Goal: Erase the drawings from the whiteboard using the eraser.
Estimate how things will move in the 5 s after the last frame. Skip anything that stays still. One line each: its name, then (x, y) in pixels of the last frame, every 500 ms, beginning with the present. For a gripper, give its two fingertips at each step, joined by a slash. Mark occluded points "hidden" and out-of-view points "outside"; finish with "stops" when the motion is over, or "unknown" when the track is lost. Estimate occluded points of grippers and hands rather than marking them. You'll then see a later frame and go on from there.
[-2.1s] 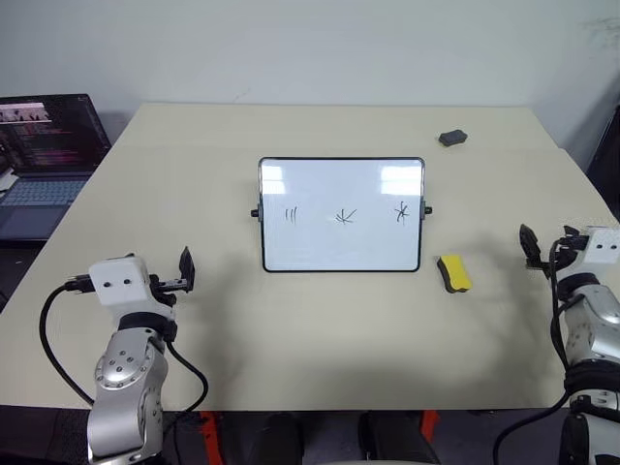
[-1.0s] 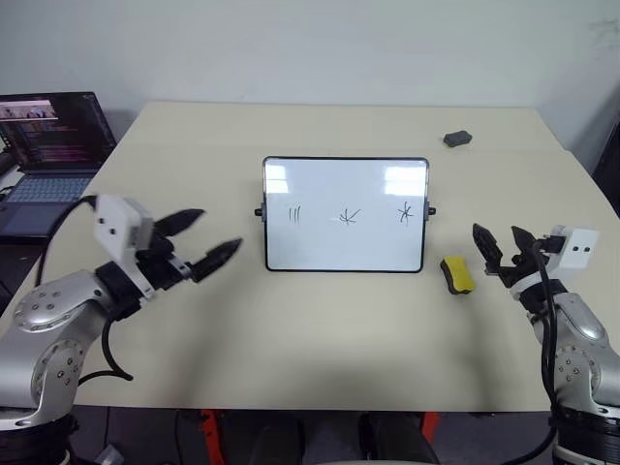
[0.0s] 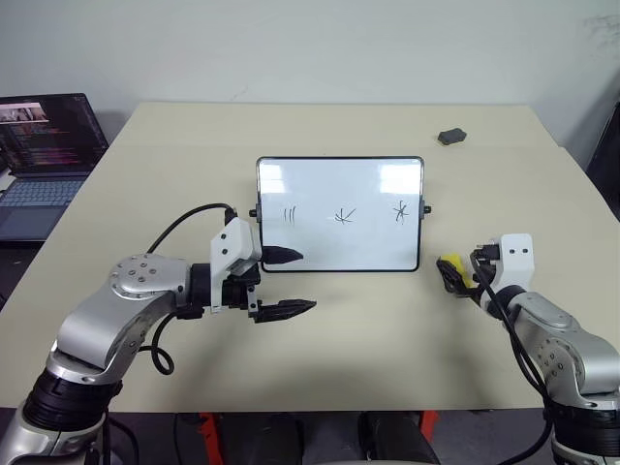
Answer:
yellow and black eraser: (452, 273) (453, 273) (453, 272) (446, 240) (415, 179) (406, 202) (392, 219) (397, 211) (401, 236) (407, 238) (413, 240)
left gripper: (303, 257)/(317, 303) (305, 258)/(318, 305) (305, 261)/(319, 306) (300, 249)/(320, 290) (300, 239)/(323, 276) (299, 240)/(323, 277) (300, 240)/(323, 277) (301, 240)/(324, 278) (304, 240)/(326, 279) stops
right gripper: (437, 260)/(471, 255) (437, 259)/(466, 254) (438, 261)/(462, 254) (430, 229)/(455, 226) (399, 170)/(424, 167) (391, 194)/(415, 189) (376, 214)/(398, 207) (382, 207)/(405, 199) (387, 232)/(409, 226) (393, 234)/(415, 228) (398, 236)/(420, 231)

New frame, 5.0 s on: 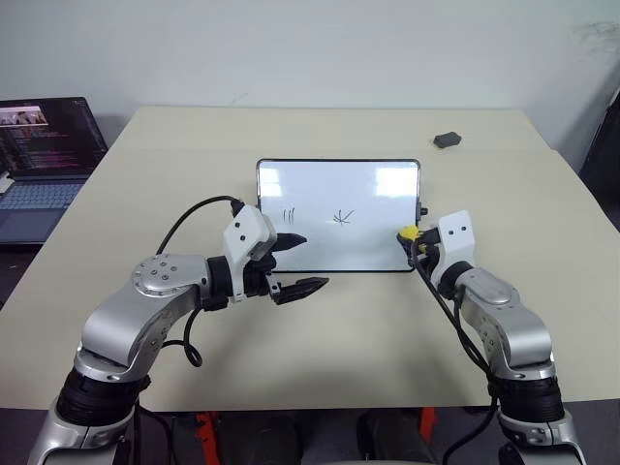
yellow and black eraser: (413, 240) (402, 249) (403, 267) (377, 232) (363, 208) (342, 226) (348, 202) (334, 245) (359, 200) (338, 244) (353, 252)
left gripper: (307, 239)/(329, 279) (295, 244)/(320, 278) (262, 252)/(294, 277) (248, 251)/(283, 276) (252, 249)/(286, 274) (255, 247)/(289, 274) (255, 249)/(289, 275) (257, 250)/(289, 276) (260, 249)/(293, 276) (254, 249)/(287, 275) (225, 249)/(260, 270)
right gripper: (398, 236)/(420, 231) (385, 246)/(408, 239) (382, 265)/(402, 254) (357, 231)/(378, 218) (347, 207)/(365, 194) (326, 226)/(340, 211) (333, 203)/(348, 187) (320, 248)/(331, 232) (344, 199)/(360, 185) (321, 245)/(335, 228) (330, 251)/(349, 236)

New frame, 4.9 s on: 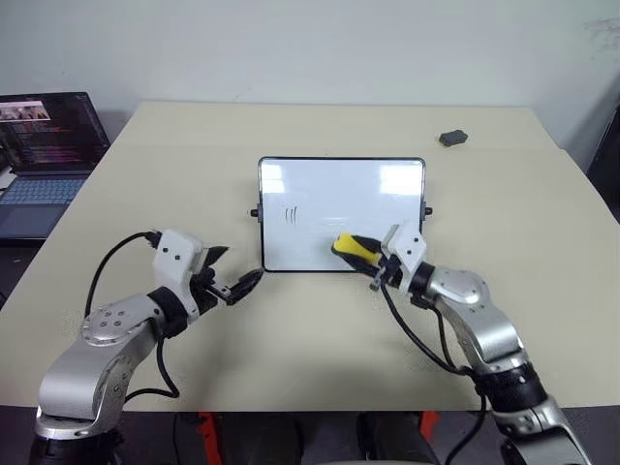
yellow and black eraser: (356, 251) (338, 238) (303, 173) (297, 176) (292, 180) (285, 244) (295, 171) (277, 226) (357, 232) (438, 248) (462, 270)
left gripper: (230, 247)/(263, 269) (212, 253)/(250, 271) (217, 244)/(253, 266) (222, 246)/(257, 268) (227, 248)/(261, 271) (228, 250)/(262, 273) (231, 245)/(264, 268) (232, 246)/(266, 269) (273, 241)/(299, 275) (328, 238)/(345, 283) (370, 263)/(372, 312)
right gripper: (332, 250)/(352, 235) (318, 239)/(334, 222) (289, 175)/(303, 158) (283, 179)/(298, 162) (278, 183)/(293, 166) (271, 251)/(281, 232) (282, 174)/(294, 156) (265, 232)/(275, 213) (342, 232)/(360, 220) (420, 242)/(445, 236) (447, 263)/(470, 257)

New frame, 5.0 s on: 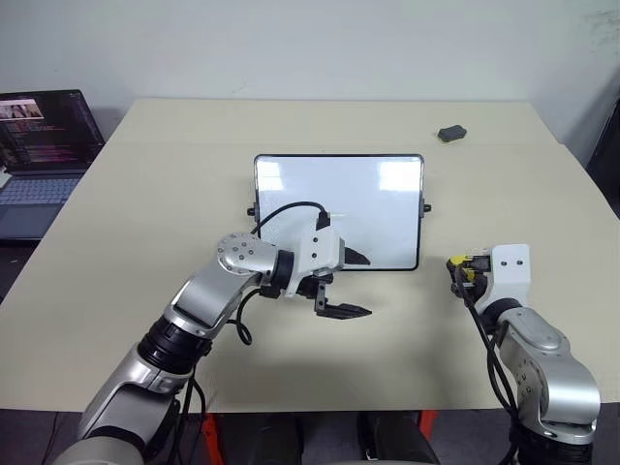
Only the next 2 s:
yellow and black eraser: (462, 270) (456, 271) (452, 275) stops
left gripper: (370, 263)/(372, 312) (375, 267)/(378, 317) (376, 271)/(380, 322) (270, 229)/(303, 254) (210, 239)/(253, 249)
right gripper: (447, 263)/(470, 257) (441, 264)/(466, 258) (432, 264)/(468, 259) (461, 220)/(511, 218) (448, 272)/(494, 264)

